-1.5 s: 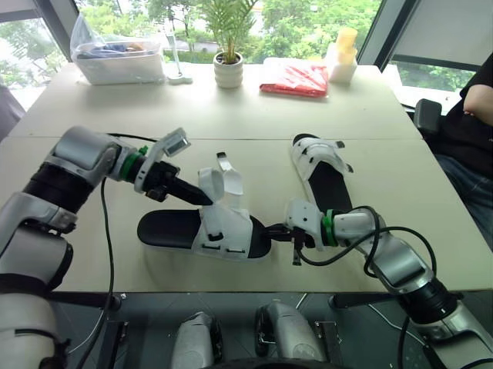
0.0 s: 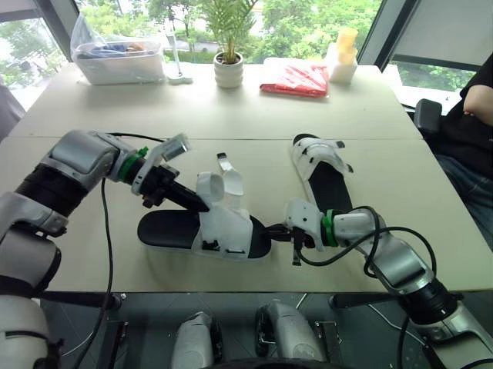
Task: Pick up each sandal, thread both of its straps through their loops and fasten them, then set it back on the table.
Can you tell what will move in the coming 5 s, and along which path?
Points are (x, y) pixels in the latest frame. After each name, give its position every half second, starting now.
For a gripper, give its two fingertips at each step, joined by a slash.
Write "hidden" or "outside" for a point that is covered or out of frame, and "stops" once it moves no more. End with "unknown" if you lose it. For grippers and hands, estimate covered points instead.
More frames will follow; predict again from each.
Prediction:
left gripper: (209, 211)/(207, 208) (208, 221)/(208, 218) (207, 231)/(209, 229) (203, 249)/(205, 247) (174, 278)/(187, 256) (189, 296)/(202, 262) (213, 290)/(218, 260) (216, 275)/(216, 254) (202, 279)/(200, 271) (204, 270)/(202, 266) (218, 230)/(216, 226)

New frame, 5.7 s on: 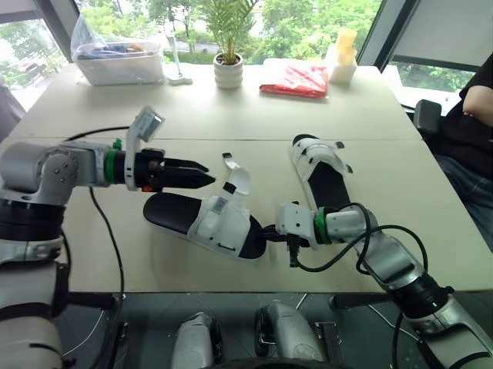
left gripper: (216, 180)/(209, 170) (226, 179)/(221, 172) (236, 179)/(234, 174) (240, 181)/(239, 178) (235, 188)/(233, 185) (220, 188)/(214, 182) (222, 195)/(219, 192) (232, 189)/(228, 185) (247, 174)/(241, 169) (257, 161)/(252, 156) (253, 157)/(250, 155)

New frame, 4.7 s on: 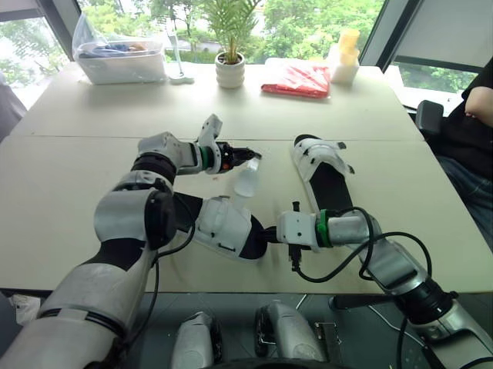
left gripper: (259, 156)/(256, 153) (250, 158)/(247, 156) (255, 163)/(252, 160) (265, 169)/(262, 166) (265, 164)/(262, 162) (263, 171)/(262, 167) (250, 201)/(258, 178) (227, 220)/(245, 181) (203, 214)/(216, 175) (198, 228)/(207, 192) (204, 260)/(213, 226)

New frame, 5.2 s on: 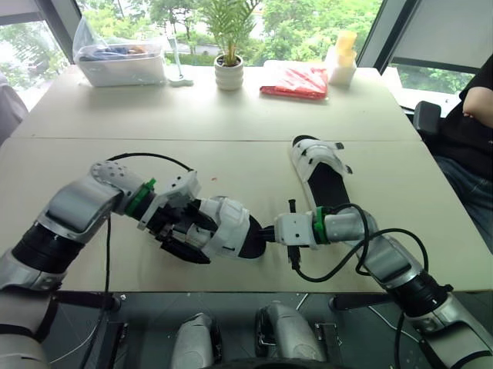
left gripper: (210, 262)/(218, 228) (212, 260)/(217, 242) (214, 259)/(216, 249) (217, 269)/(218, 255) (238, 244)/(237, 237) (248, 231)/(246, 228) (244, 236)/(242, 232) (241, 239)/(240, 236) (240, 242)/(239, 239) (242, 239)/(240, 230) (246, 232)/(242, 215)

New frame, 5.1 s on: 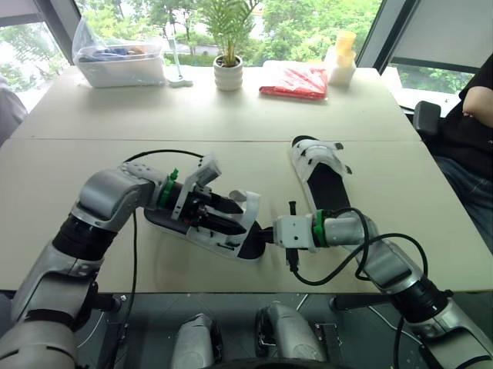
left gripper: (246, 231)/(243, 211) (245, 229)/(243, 221) (246, 221)/(244, 218) (243, 230)/(240, 227) (238, 235)/(236, 232) (228, 252)/(226, 232) (199, 271)/(208, 236) (199, 262)/(207, 228) (176, 274)/(188, 239) (201, 285)/(210, 246) (219, 277)/(222, 265)

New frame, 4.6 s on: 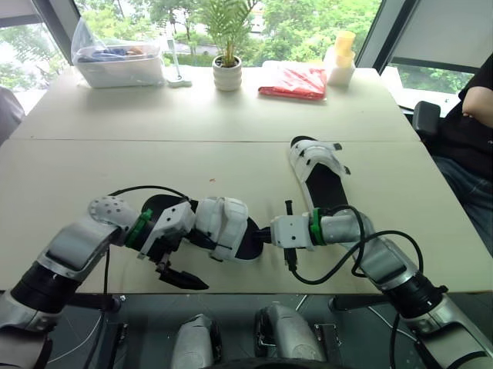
left gripper: (209, 287)/(216, 247) (222, 274)/(223, 270) (197, 310)/(200, 305) (240, 231)/(237, 228) (233, 193)/(227, 182) (203, 254)/(230, 218) (201, 259)/(225, 236) (200, 265)/(221, 254) (212, 250)/(226, 242) (227, 229)/(234, 223) (242, 209)/(241, 204)

